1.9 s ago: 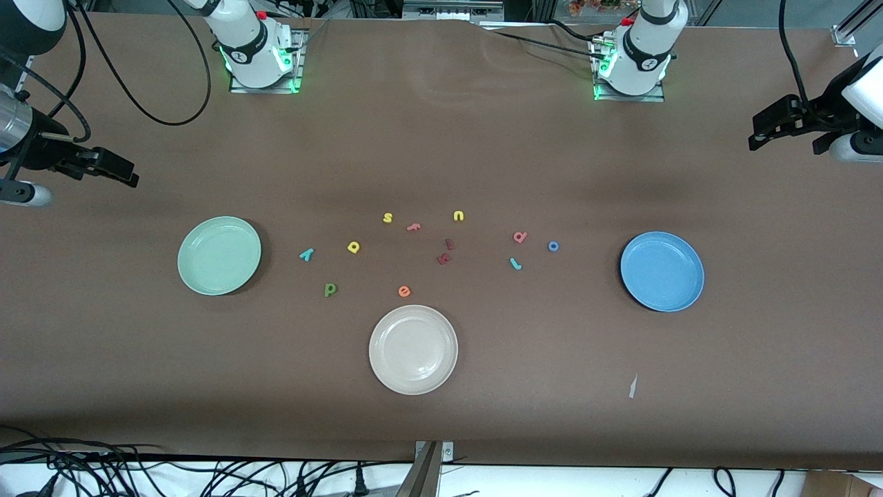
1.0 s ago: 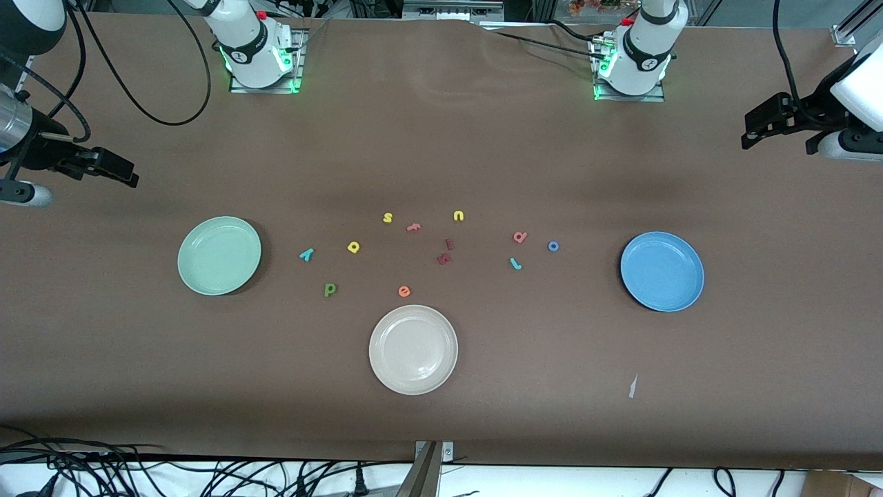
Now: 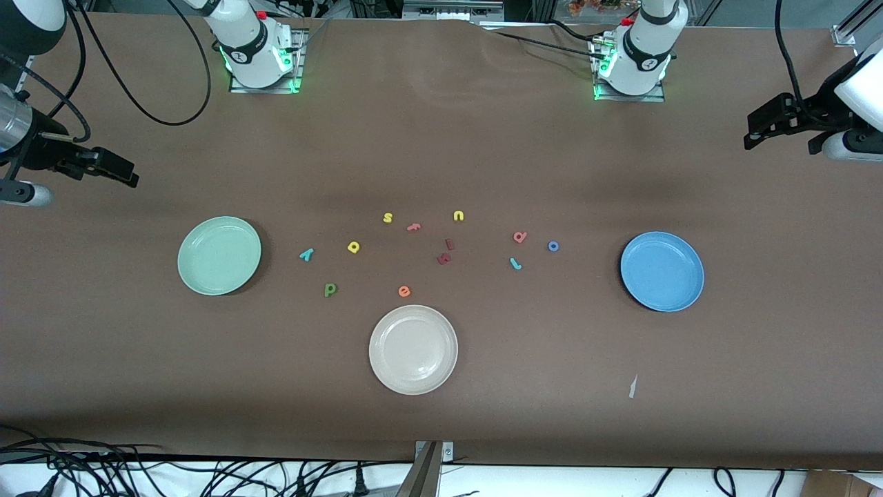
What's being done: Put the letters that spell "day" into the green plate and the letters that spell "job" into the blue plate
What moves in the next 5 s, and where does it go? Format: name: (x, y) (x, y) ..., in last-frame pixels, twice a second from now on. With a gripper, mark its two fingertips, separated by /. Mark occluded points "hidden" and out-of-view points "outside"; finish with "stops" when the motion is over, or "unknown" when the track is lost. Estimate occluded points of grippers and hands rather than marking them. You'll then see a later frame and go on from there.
robot's left gripper: (748, 143)/(806, 148) (748, 143)/(806, 148) (748, 143)/(806, 148) (748, 143)/(806, 148) (748, 143)/(806, 148) (748, 143)/(806, 148) (748, 143)/(806, 148) (747, 143)/(806, 148) (740, 142)/(798, 148) (706, 141)/(759, 152) (643, 188)/(691, 200)

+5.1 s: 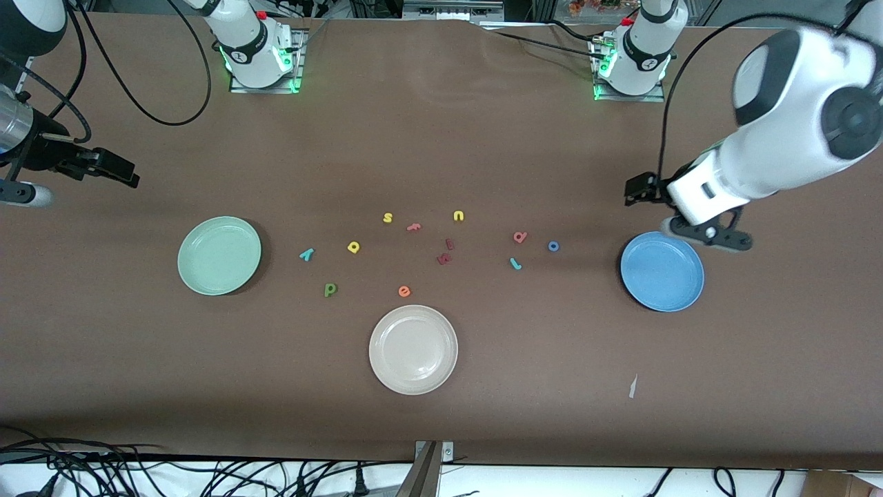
blue letter o: (553, 246) (553, 246) (553, 246) hidden hidden hidden hidden hidden (637, 255) (641, 260) (643, 262)
robot's left gripper: (630, 199)/(675, 211) (581, 214)/(622, 229) (555, 234)/(593, 248) (548, 241)/(582, 253) (541, 243)/(574, 254) (539, 240)/(569, 251) (548, 246)/(561, 250) (556, 248)/(566, 251) (635, 252)/(645, 256) (643, 250)/(662, 257) (596, 244)/(614, 251)
robot's right gripper: (86, 176)/(135, 183) (101, 181)/(147, 187) (145, 204)/(188, 208) (188, 220)/(229, 230) (245, 232)/(279, 254) (271, 237)/(298, 261) (282, 235)/(306, 257) (291, 239)/(314, 260) (301, 243)/(319, 259) (307, 251)/(317, 260) (307, 255)/(313, 261)

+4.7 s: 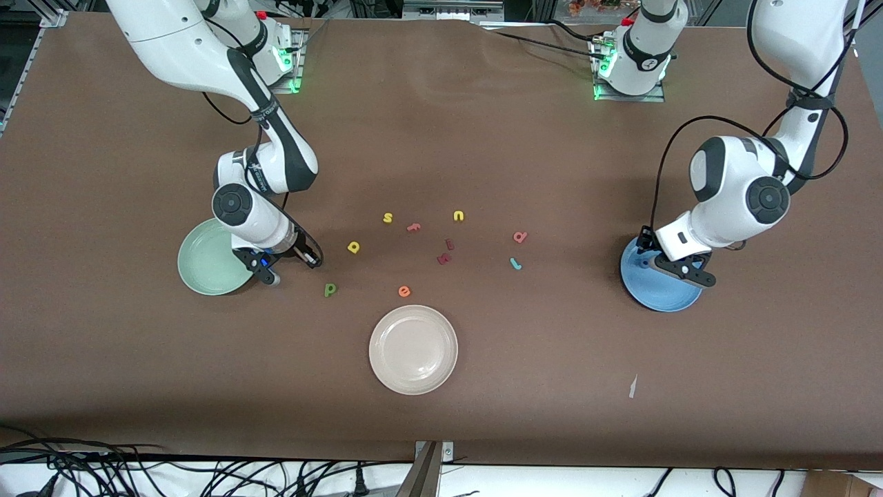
red letter b: (520, 236) hidden hidden hidden hidden hidden hidden (606, 260) (640, 262) (654, 270) (651, 273)
robot's left gripper: (639, 250)/(657, 257) (567, 236)/(587, 244) (517, 226)/(546, 237) (503, 222)/(531, 234) (503, 223)/(531, 236) (510, 230)/(521, 235) (518, 240)/(527, 244) (570, 251)/(580, 254) (645, 258)/(654, 262) (654, 254)/(669, 261) (641, 252)/(665, 263)
robot's right gripper: (306, 252)/(316, 261) (307, 255)/(313, 261) (305, 255)/(310, 259) (246, 254)/(252, 257) (216, 251)/(228, 256) (214, 248)/(247, 263) (266, 239)/(296, 258) (304, 233)/(331, 257) (333, 232)/(357, 256) (337, 232)/(360, 255) (340, 237)/(359, 256)

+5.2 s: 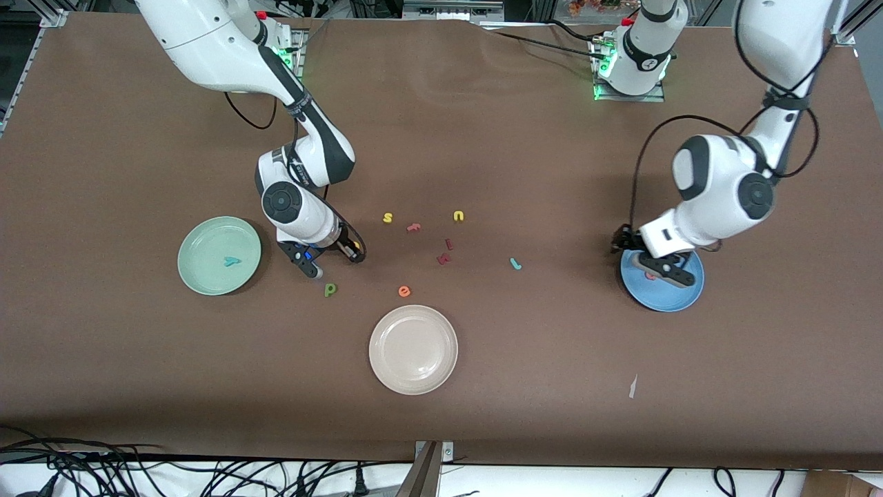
robot's left gripper: (609, 249)/(632, 260) (549, 255)/(573, 262) (509, 261)/(532, 266) (500, 260)/(523, 265) (502, 261)/(523, 266) (507, 263)/(520, 266) (510, 264)/(517, 265) (514, 264)/(521, 265) (577, 273)/(585, 275) (643, 262)/(650, 265) (646, 257)/(668, 266)
robot's right gripper: (342, 239)/(358, 255) (346, 241)/(359, 254) (350, 242)/(360, 251) (350, 245)/(358, 251) (303, 246)/(311, 252) (239, 248)/(249, 252) (207, 245)/(224, 250) (210, 244)/(244, 256) (250, 247)/(284, 261) (279, 258)/(313, 271) (293, 265)/(327, 277)

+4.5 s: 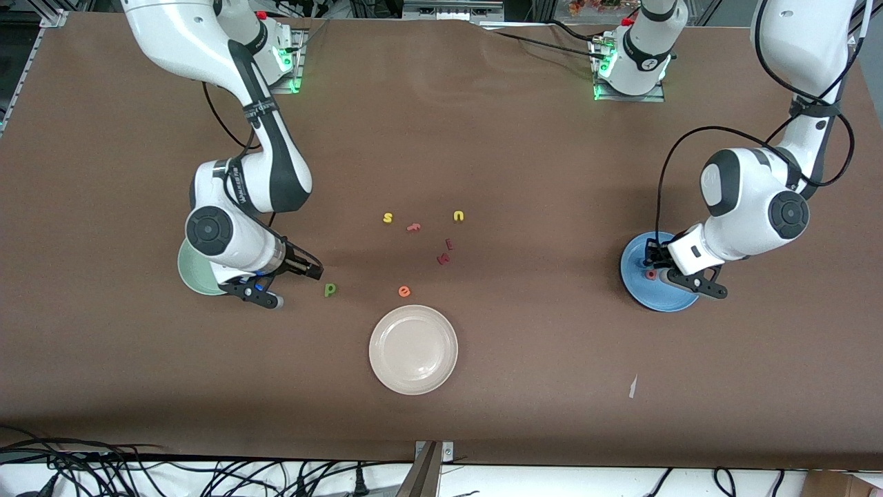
green letter d: (330, 290) (330, 290) (330, 290) (330, 290) (330, 290) (330, 290) (325, 292) (318, 294) (306, 294) (247, 276) (244, 260)
robot's left gripper: (646, 262)/(653, 264) (645, 257)/(669, 266) (654, 248)/(690, 262) (677, 233)/(717, 246) (703, 199)/(749, 215) (754, 154)/(810, 171) (777, 128)/(838, 143) (761, 137)/(819, 151) (743, 135)/(802, 144) (740, 145)/(797, 155) (741, 147)/(798, 157)
robot's right gripper: (280, 259)/(314, 272) (295, 266)/(329, 278) (307, 275)/(341, 285) (314, 280)/(345, 288) (322, 282)/(345, 288) (323, 284)/(343, 289) (320, 286)/(337, 290) (323, 288)/(333, 290) (303, 288)/(313, 290) (239, 273)/(250, 274) (231, 255)/(247, 257)

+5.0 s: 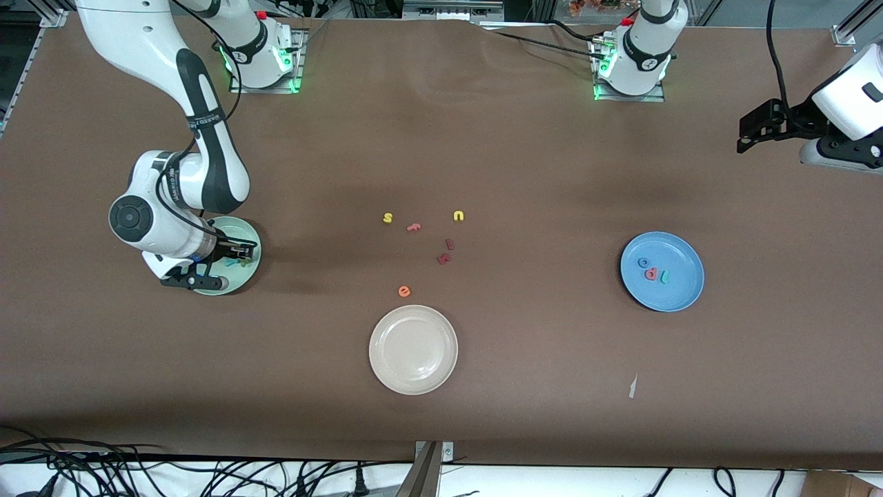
robot's right gripper: (231, 255)/(247, 257) (217, 251)/(253, 253) (207, 240)/(246, 242) (180, 229)/(220, 231) (137, 202)/(180, 206) (115, 186)/(159, 194) (94, 180)/(141, 190) stops

